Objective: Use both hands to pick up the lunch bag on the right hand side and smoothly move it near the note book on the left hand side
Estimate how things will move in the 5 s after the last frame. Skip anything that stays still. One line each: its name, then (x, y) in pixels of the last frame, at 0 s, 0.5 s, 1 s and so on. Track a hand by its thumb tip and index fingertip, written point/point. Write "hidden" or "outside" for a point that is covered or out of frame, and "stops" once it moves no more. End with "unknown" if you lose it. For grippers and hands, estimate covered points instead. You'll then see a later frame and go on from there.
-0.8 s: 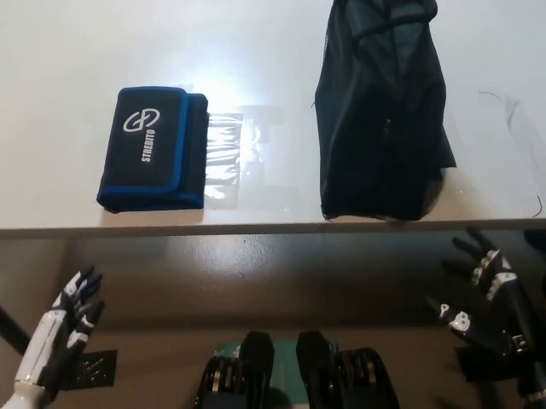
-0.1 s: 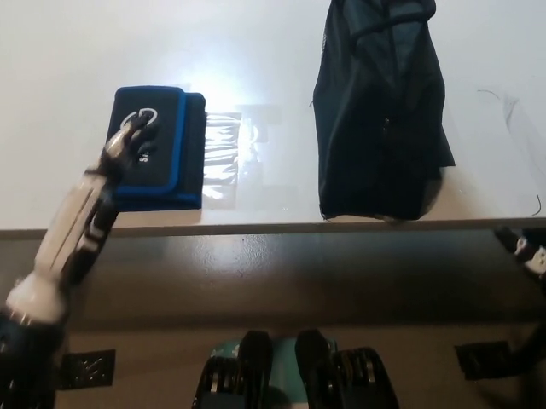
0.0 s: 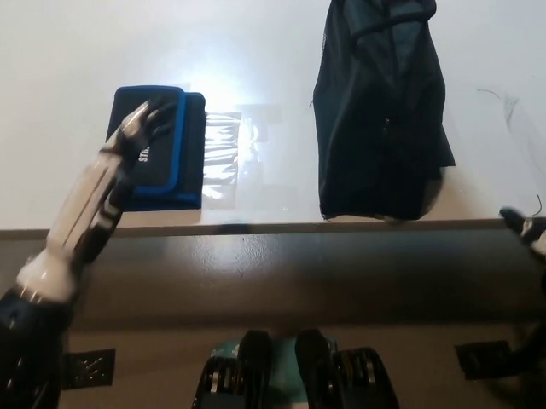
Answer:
dark lunch bag: (383, 107) (383, 107) (383, 107) (383, 107) (383, 107) (360, 102) (318, 100) (264, 104) (238, 107) (241, 107) (247, 107)
left robot hand: (127, 182)/(160, 101) (197, 89)/(235, 50) (241, 43)/(274, 32) (283, 19)/(308, 31) (308, 16)/(328, 44) (297, 25)/(316, 51) (256, 30)/(276, 54) (193, 36)/(215, 59) (162, 34)/(183, 57) (160, 54)/(188, 68) (146, 92)/(170, 96)
right robot hand: (502, 211)/(544, 149) (502, 124)/(541, 72) (515, 70)/(538, 39) (507, 45)/(507, 33) (471, 42)/(463, 32) (427, 41)/(424, 31) (375, 38)/(374, 29) (313, 48)/(315, 39) (283, 52)/(285, 42) (284, 64)/(292, 54) (346, 98)/(371, 64)

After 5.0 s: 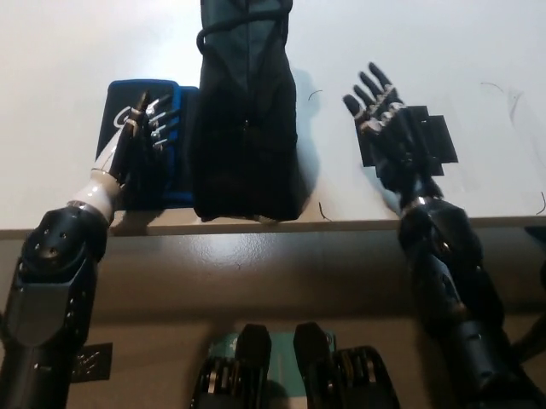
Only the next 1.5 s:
left robot hand: (146, 92)/(170, 96) (128, 159)/(154, 145) (79, 256)/(107, 227) (71, 278)/(98, 249)
right robot hand: (346, 98)/(371, 64) (403, 163)/(440, 107) (409, 275)/(450, 207) (395, 294)/(433, 226)

